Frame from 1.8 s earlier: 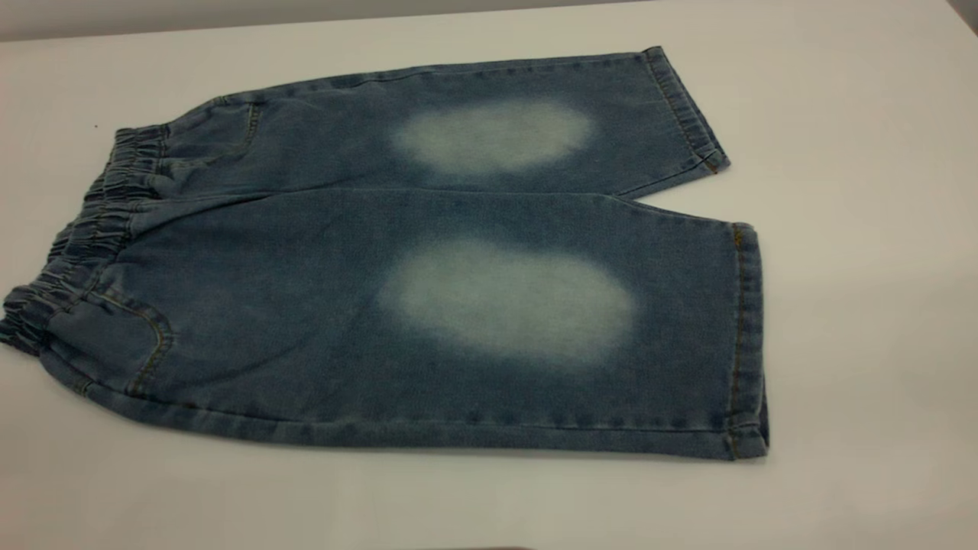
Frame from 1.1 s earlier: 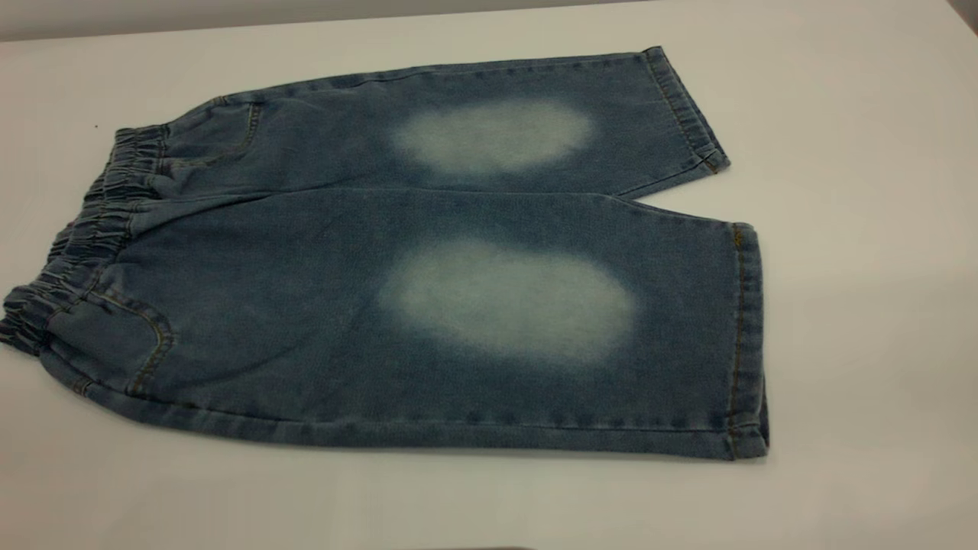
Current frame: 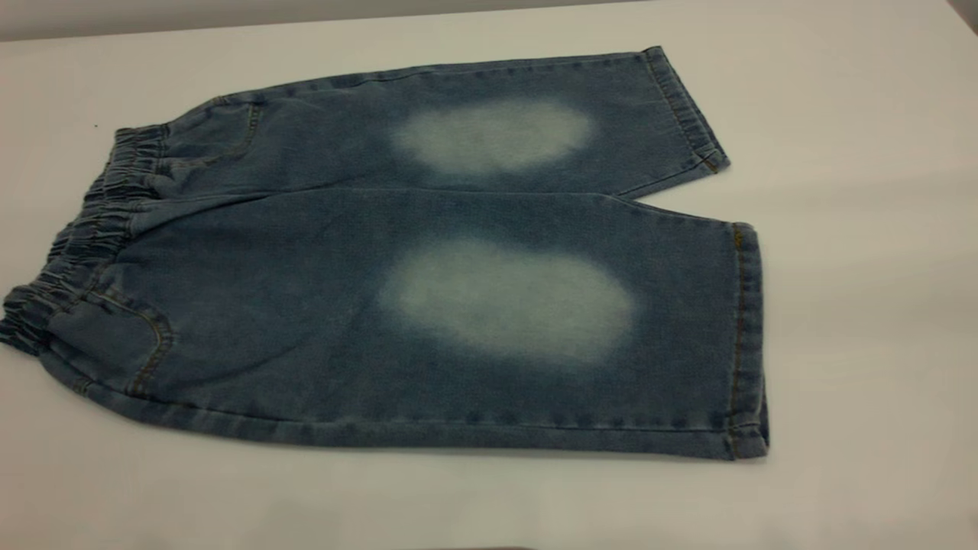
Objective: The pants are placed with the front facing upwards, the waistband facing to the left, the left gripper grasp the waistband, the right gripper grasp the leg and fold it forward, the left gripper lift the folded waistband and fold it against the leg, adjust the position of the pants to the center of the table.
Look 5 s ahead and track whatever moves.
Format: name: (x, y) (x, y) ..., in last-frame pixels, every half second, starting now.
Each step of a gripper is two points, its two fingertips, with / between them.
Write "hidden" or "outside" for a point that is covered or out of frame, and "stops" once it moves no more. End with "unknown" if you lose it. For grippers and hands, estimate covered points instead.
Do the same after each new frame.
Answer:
blue denim pants: (406, 260) (406, 260) (406, 260) (406, 260) (406, 260) (405, 261) (413, 257) (428, 251) (443, 244) stops
left gripper: outside outside (11, 249)/(0, 283) (44, 285)/(0, 322) (69, 310)/(11, 340) (69, 318)/(37, 333) (78, 297)/(63, 305) (100, 263)/(86, 271) (121, 230)/(109, 237) (129, 219)/(117, 225) (128, 223)/(116, 228)
right gripper: outside (947, 137)/(976, 171) (853, 141)/(954, 168) (852, 129)/(951, 158) (851, 125)/(951, 154) (845, 134)/(944, 164) (812, 189)/(905, 225) (765, 268)/(852, 312) (717, 346)/(798, 399) (691, 362)/(751, 405) (680, 338)/(709, 356)

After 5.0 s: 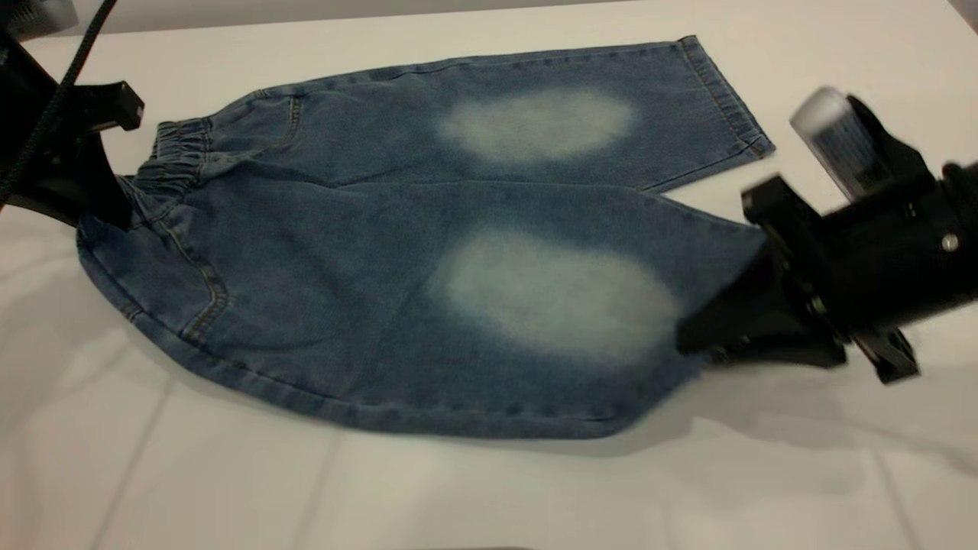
blue denim pants: (446, 240) (443, 197) (440, 153) (437, 110) stops
left gripper: (128, 223)/(116, 228) (149, 169)/(138, 177) (169, 116)/(160, 126) (189, 62)/(182, 75) (199, 63)/(191, 76) (188, 45)/(161, 54) (170, 20)/(119, 24) (141, 15)/(73, 29) (120, 75)/(65, 135) (171, 102)/(135, 165) (186, 110)/(164, 155)
right gripper: (680, 338)/(709, 356) (662, 232)/(684, 249) (645, 126)/(659, 142) (627, 20)/(634, 35) (644, 35)/(652, 51) outside outside outside (579, 12)/(598, 0) (570, 15)/(588, 0) (571, 15)/(589, 0)

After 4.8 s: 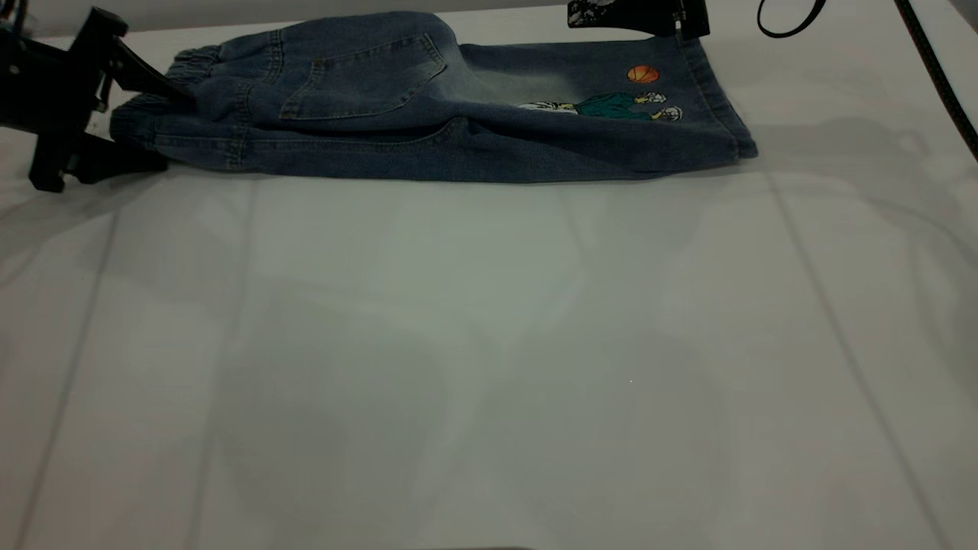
blue denim pants: (434, 105) (433, 105) (438, 103) (461, 108) (471, 115) (489, 131) (514, 147) (531, 163) (546, 164) (555, 165) (553, 175)
left gripper: (194, 101)/(167, 163) (175, 106)/(161, 130) (168, 49)/(157, 60) outside outside outside outside (589, 51)/(575, 69) outside outside outside
right gripper: (570, 15)/(588, 0) (553, 12)/(575, 1) (459, 15)/(501, 21) (391, 91)/(456, 106) (413, 111)/(475, 119) (394, 165)/(462, 160) outside outside outside outside outside

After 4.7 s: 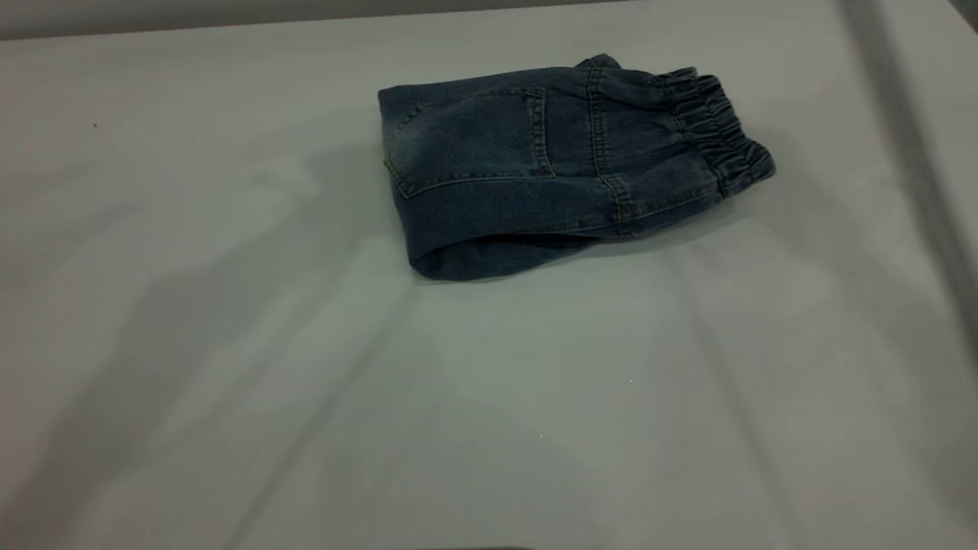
blue denim pants: (555, 165) (552, 181) (549, 197) (491, 223) (478, 228) stops
right gripper: outside outside (495, 229)/(570, 215) (412, 175)/(497, 175) outside outside outside outside outside outside outside

